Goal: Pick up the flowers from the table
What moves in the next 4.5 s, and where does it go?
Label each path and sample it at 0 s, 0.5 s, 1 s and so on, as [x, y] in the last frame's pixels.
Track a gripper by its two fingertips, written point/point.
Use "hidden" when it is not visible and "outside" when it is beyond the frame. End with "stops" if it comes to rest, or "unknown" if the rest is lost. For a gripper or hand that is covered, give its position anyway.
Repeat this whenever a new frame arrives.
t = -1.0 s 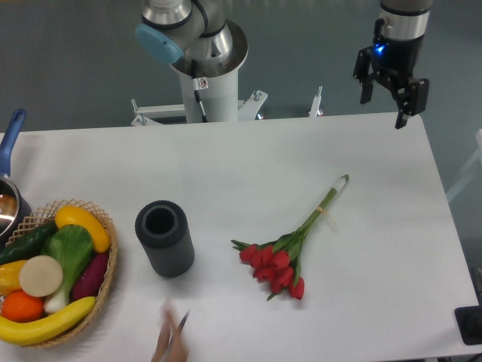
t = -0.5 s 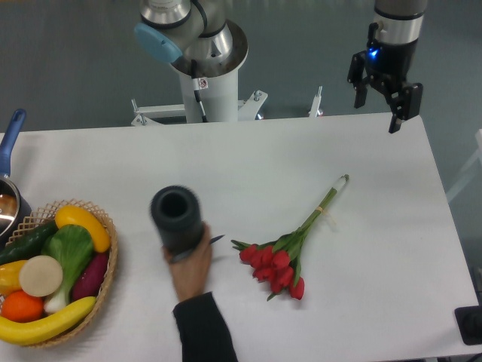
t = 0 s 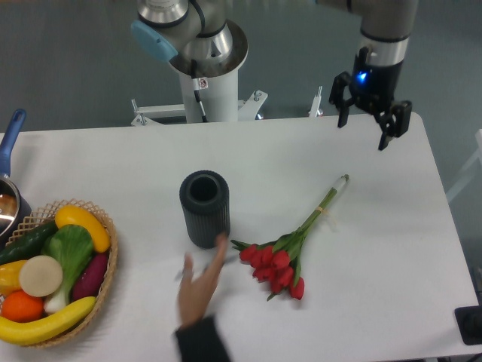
red tulip bouquet: [287, 248] [287, 248] [287, 248] [287, 248] [287, 248] [287, 248] [288, 249] [290, 249] [295, 251] [297, 252]
gripper: [382, 146]/[344, 127] [353, 191]/[316, 170] [338, 221]/[304, 199] [327, 234]/[294, 211] [320, 240]/[289, 217] [314, 243]/[291, 225] [310, 239]/[297, 230] [309, 238]/[300, 232] [322, 236]/[313, 231] [322, 234]/[311, 228]

